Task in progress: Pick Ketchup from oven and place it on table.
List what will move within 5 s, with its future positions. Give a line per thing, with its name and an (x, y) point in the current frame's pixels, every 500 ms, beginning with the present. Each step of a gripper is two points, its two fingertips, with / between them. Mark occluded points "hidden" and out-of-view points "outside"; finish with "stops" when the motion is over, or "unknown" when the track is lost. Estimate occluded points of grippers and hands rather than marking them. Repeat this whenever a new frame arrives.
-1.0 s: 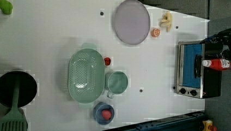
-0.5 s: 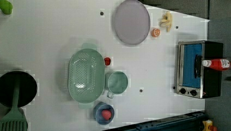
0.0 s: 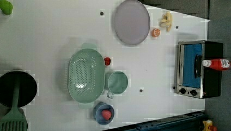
red ketchup bottle: (218, 64) (218, 64) (218, 64) (218, 64) (217, 65) (218, 64) (222, 65) (229, 60) (225, 51) (200, 55) (170, 62)
black robot gripper: outside outside outside (223, 58)/(222, 75) (220, 59)/(220, 74) (221, 58)/(221, 72) (226, 59)/(226, 72) outside (223, 41)/(230, 51) (197, 47)/(206, 58) (167, 55)/(177, 67)

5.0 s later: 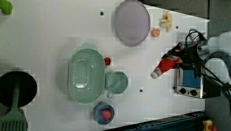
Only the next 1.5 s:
red ketchup bottle: (168, 63) (156, 69) (150, 71) (149, 72)
black robot gripper: (165, 56)/(175, 67) (153, 62)/(162, 72) (150, 62)/(158, 74) (151, 61)/(158, 74)

